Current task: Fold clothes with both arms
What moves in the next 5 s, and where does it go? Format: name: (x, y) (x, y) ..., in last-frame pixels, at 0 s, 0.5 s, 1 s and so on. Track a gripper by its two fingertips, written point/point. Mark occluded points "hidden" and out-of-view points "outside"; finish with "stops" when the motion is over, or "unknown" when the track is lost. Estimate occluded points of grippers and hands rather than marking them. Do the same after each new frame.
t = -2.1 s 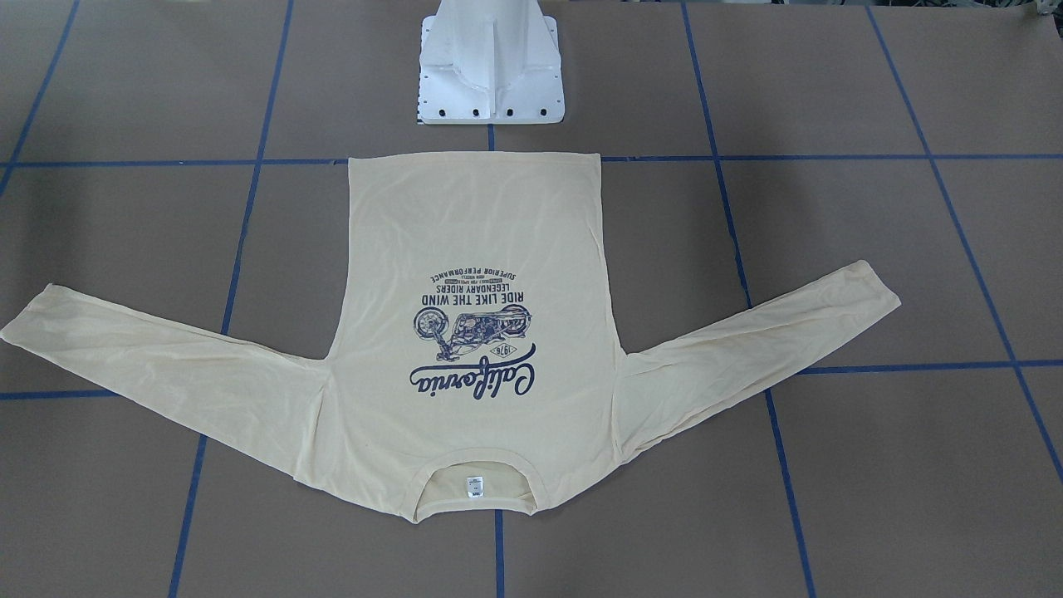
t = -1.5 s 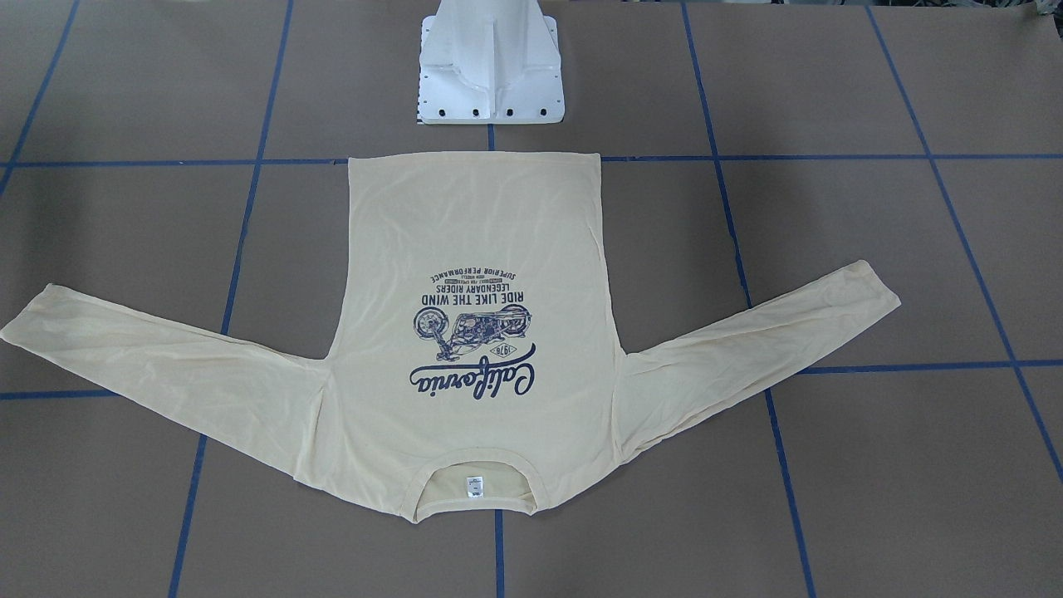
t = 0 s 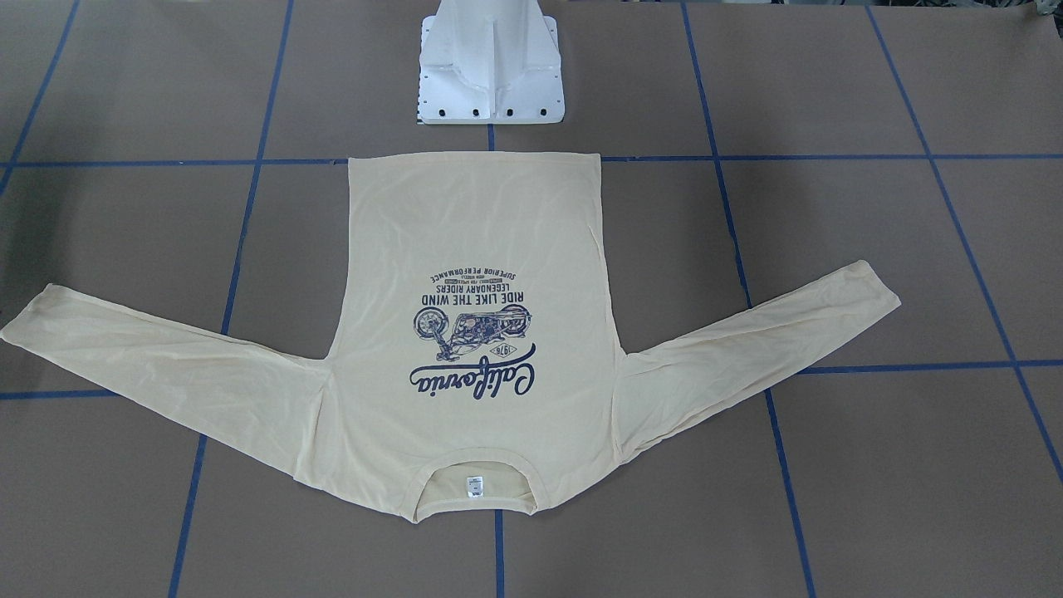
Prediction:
cream long-sleeve printed shirt: (467, 344) (467, 344) (467, 344) (467, 344) (467, 344) (467, 344) (468, 344) (473, 344) (488, 345) (503, 345) (511, 343)
robot's right gripper: outside (18, 333)/outside (21, 337)/outside (21, 336)/outside (20, 336)/outside (9, 336)/(9, 336) (27, 333)/(27, 333) (90, 336)/(90, 336) (273, 374)/(273, 374) (471, 389)/(471, 389) (589, 389)/(589, 389)

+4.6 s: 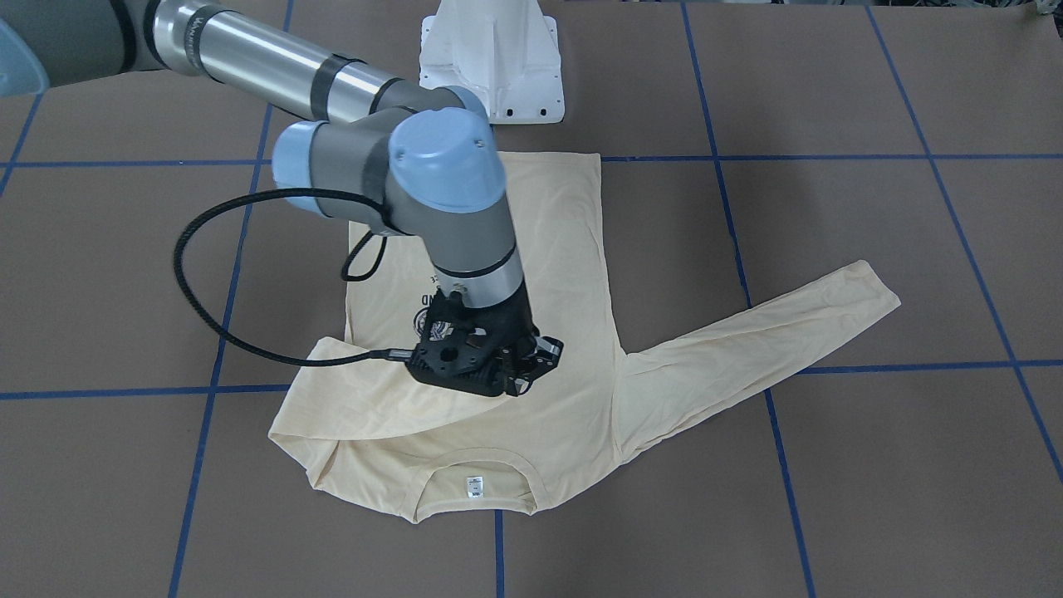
robot's left gripper: outside outside outside outside outside outside/(1027, 215) (1026, 243)/(967, 229) (973, 250)/(921, 237) (946, 274)/(904, 263) (919, 288)/(889, 281) (914, 300)/(885, 294)
robot's right gripper: (509, 389)/(509, 389) (602, 387)/(602, 387) (632, 386)/(632, 386) (652, 377)/(652, 377) (673, 373)/(644, 371) (692, 370)/(622, 364) (625, 371)/(558, 364) (529, 364)/(464, 354) (486, 359)/(424, 349) (474, 360)/(413, 349) (466, 358)/(405, 347)

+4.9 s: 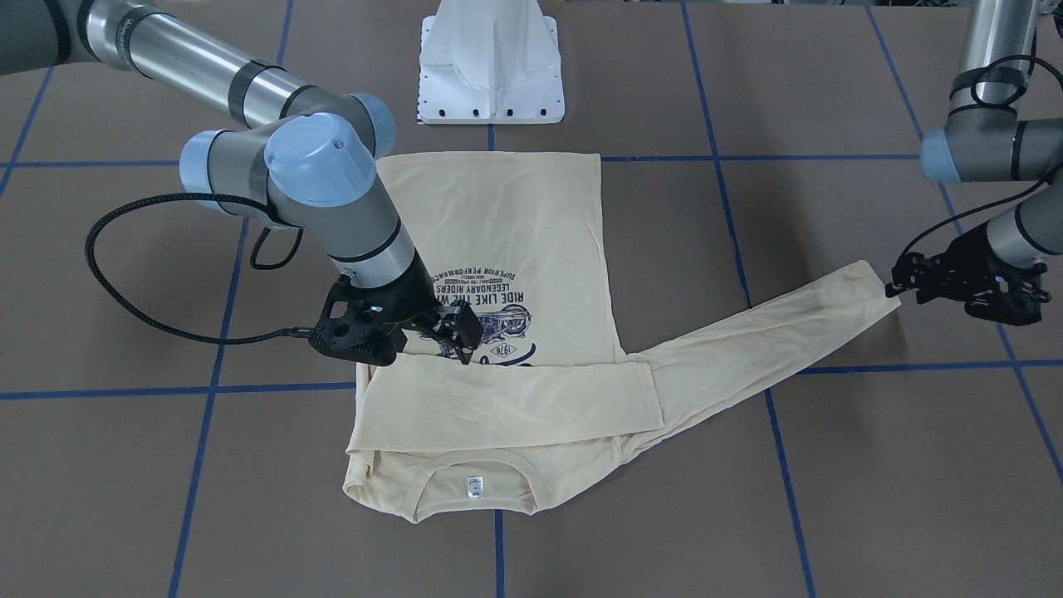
cream long-sleeve printed shirt: (518, 339) (518, 339) (518, 339) (518, 339) (518, 339) (518, 339) (516, 340) (514, 340) (506, 340) (495, 339) (487, 338)
robot's left gripper: (915, 298)/(886, 292) (904, 301)/(876, 296) (901, 301)/(875, 296) (901, 300)/(875, 296) (901, 301)/(875, 296) (900, 301)/(876, 296) (886, 299)/(886, 299) (864, 300)/(864, 300) (721, 310)/(721, 310) (549, 314)/(549, 314) (429, 359)/(429, 359)
robot's right gripper: (466, 358)/(405, 347) (467, 356)/(406, 346) (468, 355)/(407, 345) (468, 355)/(407, 345) (470, 353)/(409, 344) (472, 352)/(411, 342) (473, 351)/(413, 342) (464, 345)/(404, 337) (349, 336)/(289, 331) (210, 349)/(146, 346) (169, 355)/(104, 349)

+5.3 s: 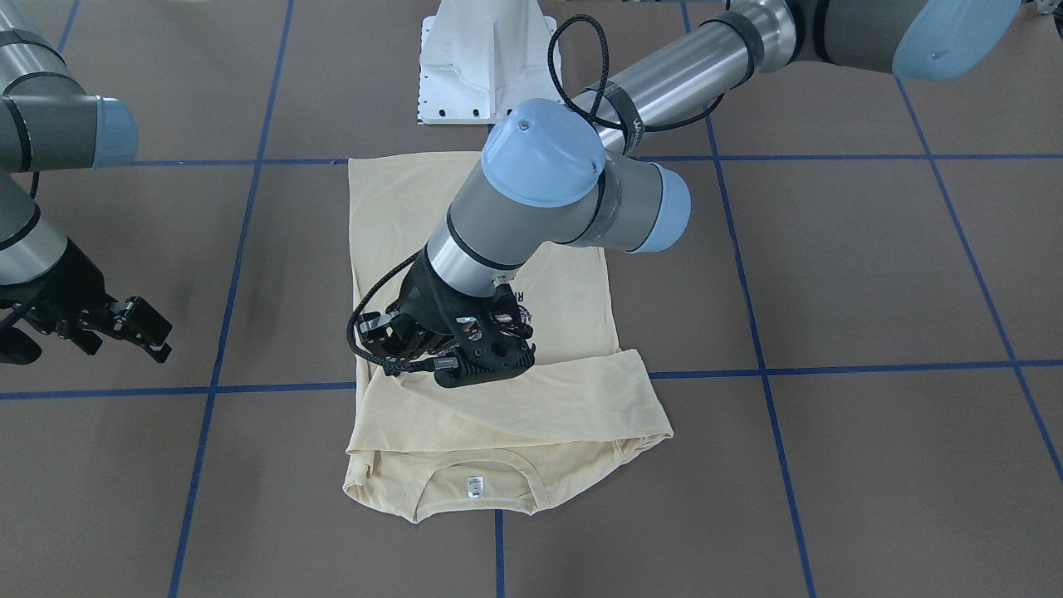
robot's left gripper: (392, 369)/(391, 369) (351, 372)/(350, 372) (339, 367)/(339, 367) (329, 360)/(329, 360) (318, 350)/(318, 350) (311, 348)/(308, 348) (325, 347)/(284, 348) (359, 328)/(307, 328) (521, 298)/(477, 290) (658, 267)/(618, 253) (676, 266)/(635, 252)
robot's right gripper: (165, 356)/(101, 350) (163, 357)/(99, 350) (115, 357)/(47, 352) (92, 359)/(22, 355) (92, 361)/(22, 356) (92, 364)/(23, 359) (94, 364)/(24, 359) (159, 341)/(97, 332) (292, 279)/(242, 266) (367, 216)/(327, 202) (379, 181)/(343, 166)

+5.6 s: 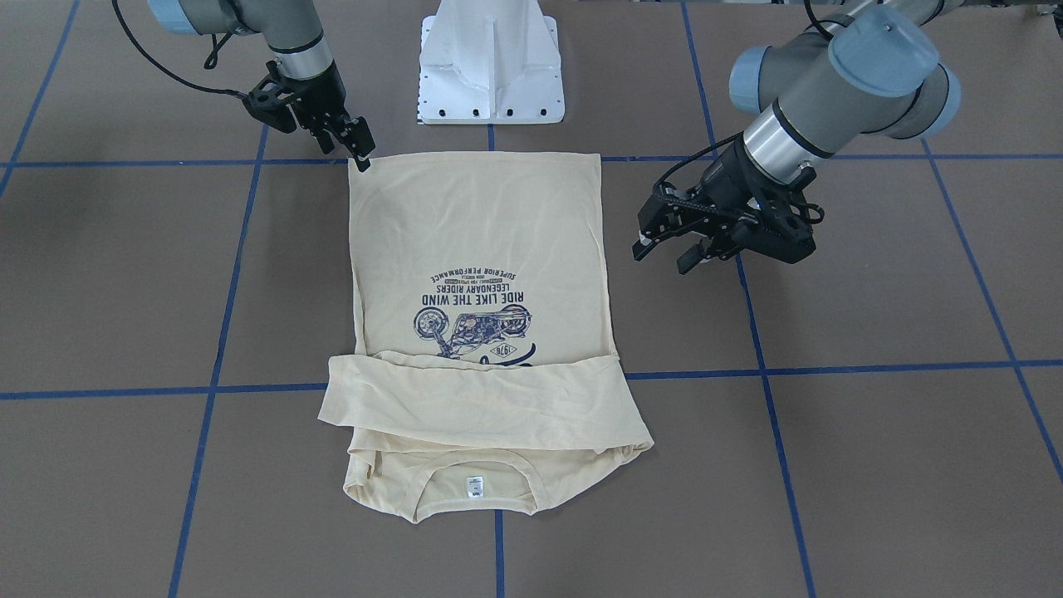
robot's left gripper: (677, 270)/(635, 257) (677, 270)/(635, 257) (677, 271)/(635, 258) (677, 271)/(636, 258) (675, 264)/(629, 254) (642, 204)/(595, 200) (614, 165)/(574, 169) (607, 156)/(575, 160) stops
robot's right gripper: (364, 170)/(331, 153) (369, 167)/(336, 150) (371, 167)/(341, 152) (356, 165)/(355, 164) (355, 161)/(355, 160) (354, 153)/(353, 153) stops

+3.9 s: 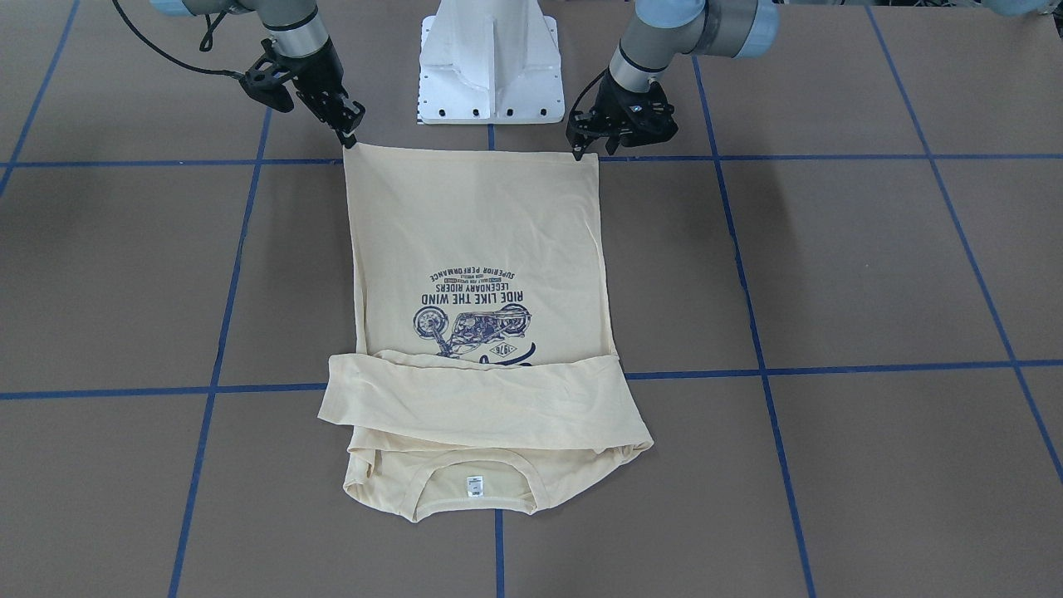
cream long-sleeve printed shirt: (478, 334) (478, 334) (478, 334) (478, 334) (478, 334) (480, 322) (481, 308) (482, 324) (483, 346) (483, 367) (485, 373)
robot's left gripper: (606, 153)/(575, 158) (603, 154)/(578, 159) (603, 156)/(581, 160) (604, 157)/(582, 161) (598, 159)/(589, 161) (590, 143)/(590, 143) (591, 109)/(590, 110) (591, 121)/(591, 121) (614, 205)/(614, 205) (636, 292)/(636, 292) (641, 377)/(641, 378)
robot's right gripper: (351, 146)/(350, 146) (351, 146)/(350, 146) (351, 146)/(350, 146) (351, 146)/(350, 146) (351, 146)/(351, 146) (356, 140)/(355, 140) (363, 113)/(363, 113) (354, 134)/(353, 134) (335, 211)/(334, 210) (314, 312)/(313, 312) (329, 425)/(328, 424)

